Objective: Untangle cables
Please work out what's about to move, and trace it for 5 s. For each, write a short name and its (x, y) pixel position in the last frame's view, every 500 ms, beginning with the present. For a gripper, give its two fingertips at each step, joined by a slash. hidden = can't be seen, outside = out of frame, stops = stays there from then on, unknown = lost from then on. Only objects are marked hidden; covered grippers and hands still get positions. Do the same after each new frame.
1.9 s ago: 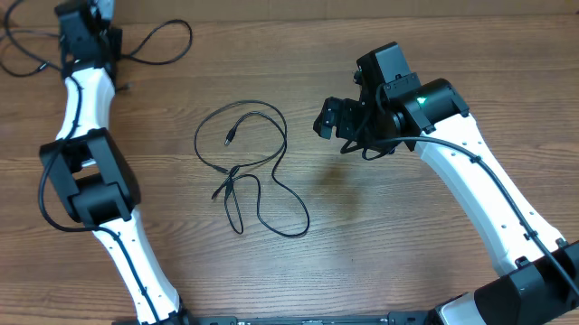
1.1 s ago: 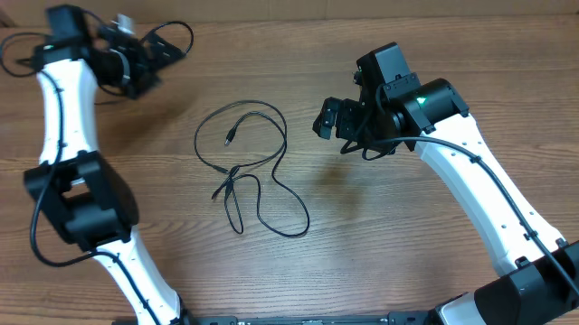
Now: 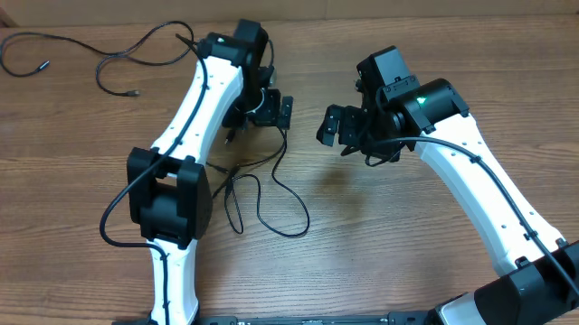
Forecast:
kinked black cable: (261, 181) (261, 181) (261, 181) (261, 181) (257, 173) (299, 127) (321, 119) (346, 111) (340, 114) (335, 117) (300, 117)
smooth black USB cable: (241, 141) (241, 141) (241, 141) (241, 141) (242, 138) (229, 164) stops
robot's left gripper: (248, 128)/(289, 128) (232, 138)/(274, 133) (216, 133)/(256, 122) (216, 132)/(256, 120) (215, 133)/(256, 124) (231, 134)/(270, 128) (256, 92)/(287, 97) (277, 87)/(300, 102) (291, 76)/(306, 94) (305, 82)/(316, 98) (316, 89)/(320, 96)
robot's right gripper: (321, 138)/(365, 149) (320, 149)/(364, 157) (288, 200)/(326, 196) (294, 208)/(304, 206) (287, 179)/(287, 179) (305, 74)/(305, 74) (326, 62)/(326, 62) (349, 46)/(349, 46) (328, 52)/(329, 52) (321, 55)/(321, 55) (321, 55)/(321, 55)

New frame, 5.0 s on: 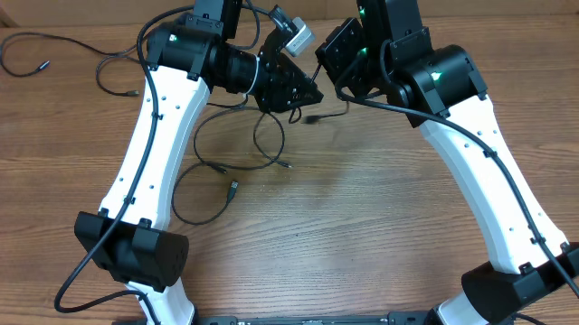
kinked black cable: (300, 117) (324, 119) (309, 116) (317, 116) (310, 110) (289, 93) (180, 52) (71, 109) (30, 144) (23, 131) (32, 129)
robot's left gripper: (316, 89)/(320, 96) (315, 87)/(320, 94) (317, 87)/(319, 90) (315, 83)/(320, 89) (317, 80)/(317, 80) (289, 42)/(289, 42) outside outside outside outside (3, 118)/(3, 118)
robot's right gripper: (321, 55)/(321, 55) (321, 55)/(321, 55) (321, 55)/(321, 55) (321, 55)/(321, 55) (323, 54)/(324, 55) (319, 42)/(356, 77) (329, 63)/(369, 94) (330, 64)/(371, 95) (330, 68)/(372, 97) stops

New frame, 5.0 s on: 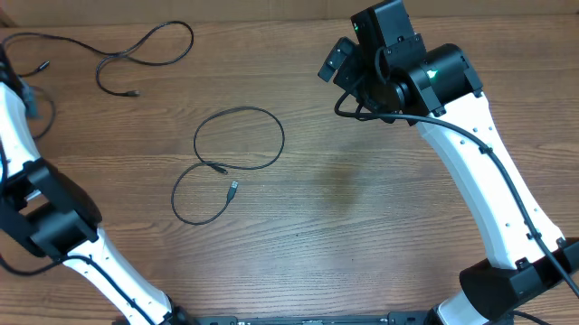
kinked black cable: (32, 129) (52, 138) (55, 140) (55, 138) stops
robot's left gripper: (3, 118)/(3, 118) (65, 136)/(65, 136) (79, 131)/(99, 121) (65, 139)/(100, 118) outside/(18, 64) (39, 91)/(56, 77) (35, 109)/(55, 98) (56, 118)/(60, 116) (54, 125)/(55, 125) (67, 130)/(67, 129) (42, 127)/(71, 110)
robot's right gripper: (329, 68)/(372, 97) (328, 70)/(371, 99) (328, 77)/(371, 104) (329, 84)/(371, 111) (327, 80)/(369, 107) stops

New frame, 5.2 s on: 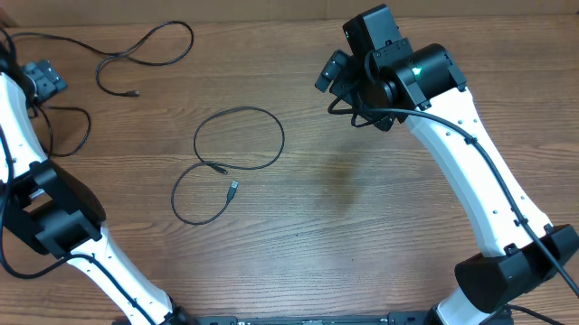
robot's left gripper: (20, 112)/(56, 88) outside/(27, 136) (32, 185)/(49, 148) (44, 172)/(53, 156) (46, 175)/(60, 155) (48, 174)/(58, 160) (51, 165)/(51, 165) (54, 164)/(54, 164) (24, 172)/(39, 165) (4, 175)/(39, 144) outside/(12, 178)

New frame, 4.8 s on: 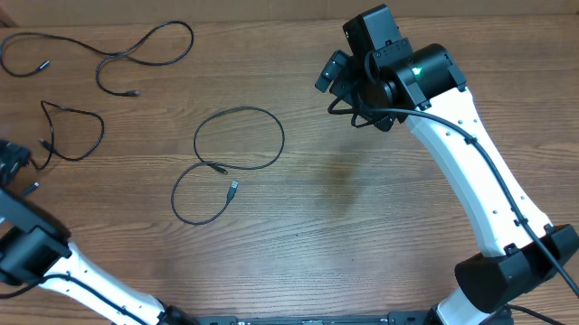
kinked black cable: (56, 142) (56, 142) (56, 142) (65, 138) (71, 134) stops
robot's left gripper: outside/(23, 167) (3, 226)/(21, 186) (12, 211)/(20, 193) (17, 194)/(17, 194) (15, 168)/(20, 161) (3, 151)/(20, 120) (74, 76)/(69, 46) (190, 69)/(207, 46) (217, 93)/(253, 100) (220, 95)/(253, 110) (230, 111)/(250, 120)
robot's right gripper: (326, 82)/(368, 109) (326, 80)/(368, 107) (326, 80)/(368, 107) (326, 80)/(368, 107) (327, 83)/(369, 110) (326, 82)/(368, 109) (317, 90)/(359, 115) (314, 106)/(355, 128) (367, 95)/(405, 123) (375, 93)/(412, 122) (374, 92)/(411, 121)

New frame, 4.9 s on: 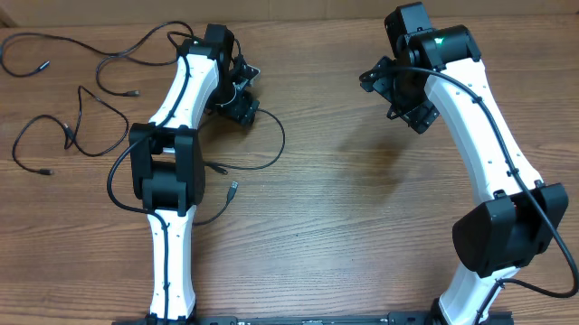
smooth black USB cable: (227, 163) (228, 165) (229, 166) (230, 166) (230, 166) (229, 164) (235, 148) (210, 150) (176, 158) (135, 178) (101, 219)
robot's left gripper: (228, 110)/(252, 121) (239, 118)/(239, 118) (226, 100)/(243, 105) (226, 113)/(246, 131) (233, 108)/(241, 121) (237, 116)/(238, 116) (240, 98)/(240, 98) (203, 52)/(203, 52) (128, 77)/(128, 77) (43, 117)/(43, 117) outside

